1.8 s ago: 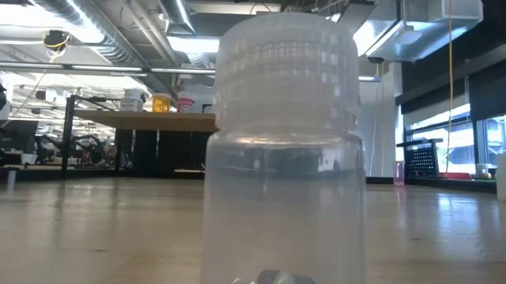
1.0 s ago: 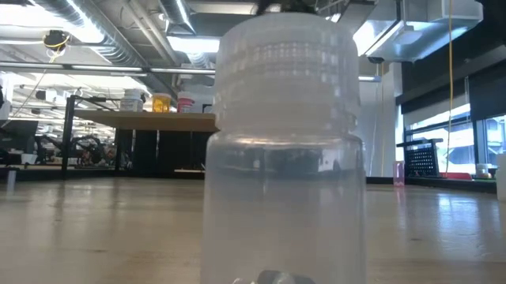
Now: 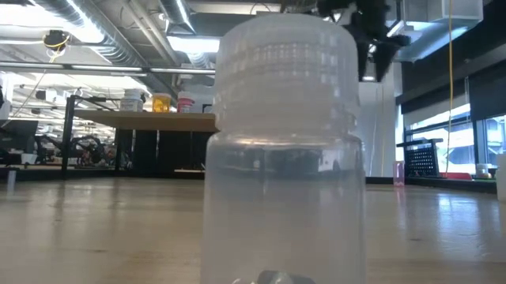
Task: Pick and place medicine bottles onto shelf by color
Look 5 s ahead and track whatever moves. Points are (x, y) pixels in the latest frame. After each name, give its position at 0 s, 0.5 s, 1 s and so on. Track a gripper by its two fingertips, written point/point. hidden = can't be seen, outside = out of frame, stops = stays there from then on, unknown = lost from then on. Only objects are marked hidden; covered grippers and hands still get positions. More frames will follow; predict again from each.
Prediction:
robot's right gripper: (360, 83)/(378, 84) (382, 124)/(403, 122) (383, 145)/(404, 143) (384, 161)/(407, 159) (387, 161)/(409, 158) (391, 170)/(414, 168) (388, 169)/(409, 168) (392, 169)/(408, 168) (399, 170)/(415, 168) (398, 173)/(413, 172) (395, 173)/(405, 173)

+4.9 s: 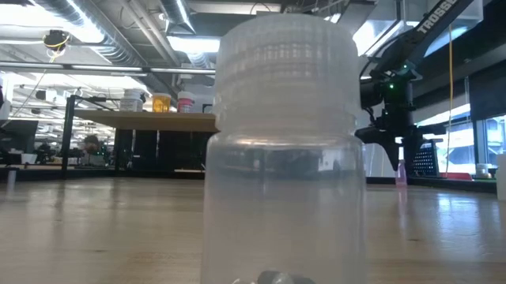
small pink bottle: (401, 173) (379, 166) hidden hidden hidden hidden hidden hidden hidden hidden hidden
robot's right gripper: (398, 174)/(407, 173) (372, 158)/(380, 159) (327, 93)/(334, 96) (269, 33)/(274, 39) (243, 53)/(248, 58) (246, 92)/(251, 94) (245, 95)/(250, 97) (245, 100)/(249, 102) (242, 99)/(248, 102) (242, 97)/(249, 101) (247, 62)/(253, 67)

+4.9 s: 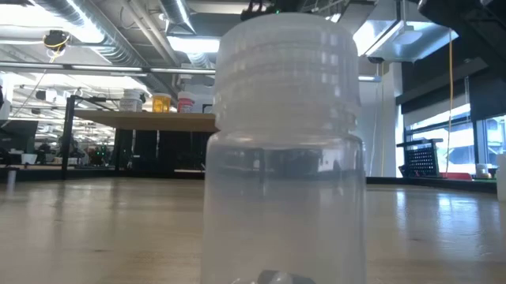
robot's left gripper: outside outside (0, 1)/outside outside outside outside outside outside outside outside outside
robot's right gripper: (247, 72)/(254, 76) (241, 19)/(244, 26) outside outside outside outside stops

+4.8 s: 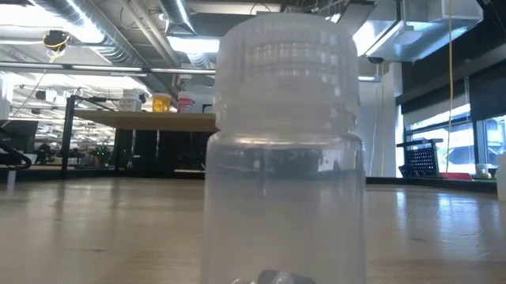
white bottle with blue label: hidden hidden hidden hidden (158, 25) (191, 63) (203, 91) (204, 97) stops
robot's left gripper: outside outside outside outside (150, 12)/(151, 1) (192, 53)/(192, 48) (204, 82)/(204, 80) (206, 91)/(206, 90) stops

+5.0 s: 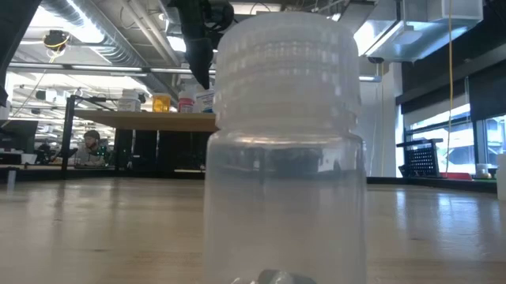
robot's left gripper: (208, 90)/(208, 89) (208, 92)/(209, 91) (209, 93)/(209, 91) (208, 93)/(209, 91) (204, 90)/(204, 87) (204, 87)/(203, 84) (201, 87)/(199, 82) (200, 90)/(199, 85) (200, 90)/(199, 85) (205, 79)/(202, 74) (194, 61)/(192, 55)

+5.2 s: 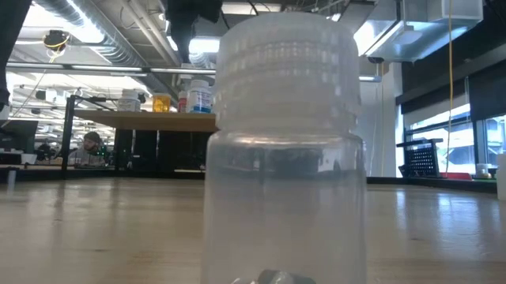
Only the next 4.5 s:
white bottle with blue label: (199, 97) (199, 97) (203, 97) (206, 97) (207, 97) (207, 98) stops
robot's left gripper: (187, 61)/(187, 54) (186, 82)/(189, 74) (190, 92)/(194, 87) (191, 89)/(194, 83) (198, 84)/(200, 77) (207, 90)/(208, 84) (210, 90)/(212, 87) (214, 89)/(216, 87) (197, 64)/(197, 60) (165, 30)/(161, 19)

